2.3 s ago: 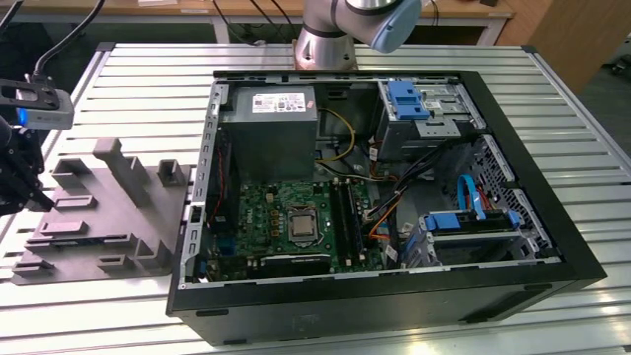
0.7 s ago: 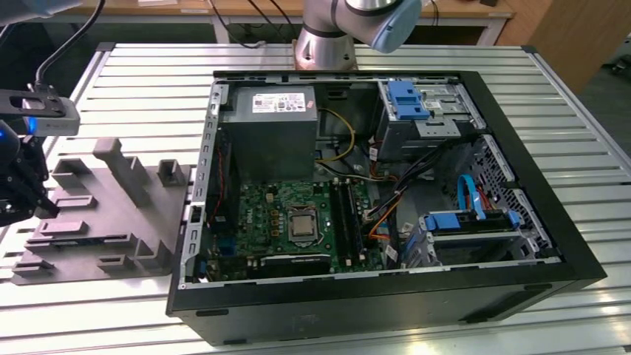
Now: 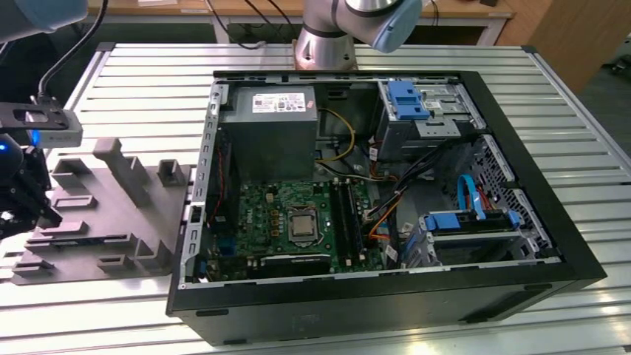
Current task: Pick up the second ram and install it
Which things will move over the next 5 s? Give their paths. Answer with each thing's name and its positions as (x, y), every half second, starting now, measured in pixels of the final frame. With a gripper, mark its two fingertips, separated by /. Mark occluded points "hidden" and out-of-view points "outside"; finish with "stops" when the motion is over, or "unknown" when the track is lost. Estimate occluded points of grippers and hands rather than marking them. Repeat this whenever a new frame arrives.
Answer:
gripper: (62, 231)/(62, 231) (66, 235)/(66, 235) (71, 237)/(71, 237) (73, 238)/(73, 238) (72, 239)/(72, 239) (74, 242)/(74, 242) (75, 242)/(75, 242) (76, 243)/(76, 243) (76, 243)/(76, 243) (78, 239)/(75, 248) (79, 235)/(74, 252)

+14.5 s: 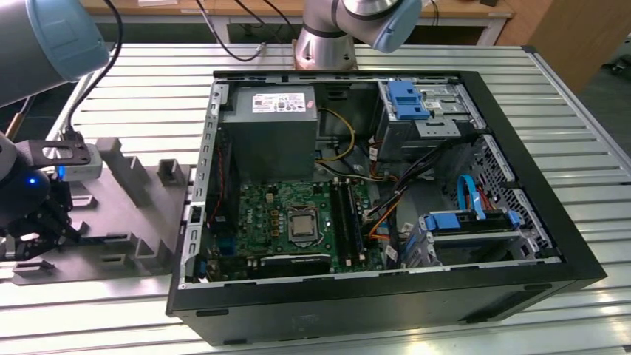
dark RAM stick: (88, 241) (88, 241) (88, 240) (87, 240) (86, 239) (85, 238) (83, 236) (81, 233) (77, 230) (74, 226) (70, 223)
gripper: (82, 246)/(82, 247) (82, 245)/(81, 246) (81, 245)/(81, 246) (81, 245)/(81, 246) (80, 245)/(80, 246) (78, 243)/(78, 244) (75, 240)/(75, 241) (71, 237)/(71, 238) (67, 234)/(67, 235) (63, 231)/(63, 232) (60, 228)/(59, 229)

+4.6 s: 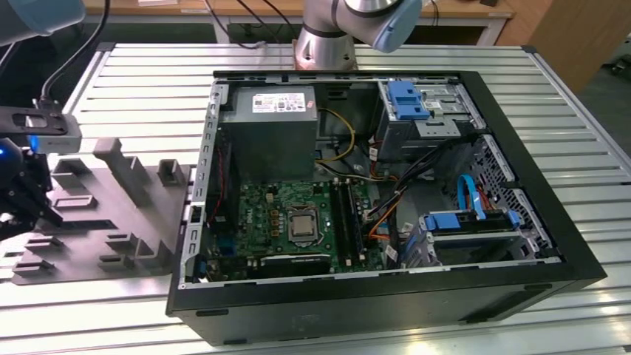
dark RAM stick: (73, 226) (70, 222) (66, 219) (63, 215) (59, 211) (53, 206) (48, 201) (44, 196) (39, 191) (34, 186) (30, 181)
gripper: (63, 231)/(62, 232) (59, 228)/(59, 229) (55, 225)/(55, 226) (50, 221)/(50, 222) (44, 216)/(44, 217) (37, 210)/(37, 211) (32, 206)/(32, 207) (27, 202)/(27, 203) (21, 197)/(20, 198) (15, 193)/(15, 194) (10, 188)/(9, 189)

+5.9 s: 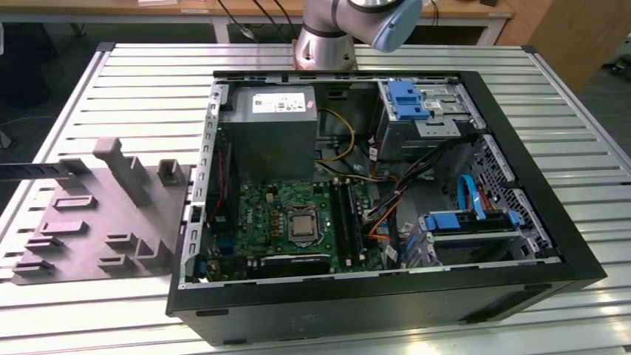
dark RAM stick: (20, 172) (14, 165) (9, 160) (5, 154) (3, 150) (6, 150) (9, 150) (12, 150) (20, 149) (28, 149) (36, 148)
gripper: outside outside outside outside outside outside outside outside outside (6, 157)/(5, 158) (15, 156)/(15, 157)

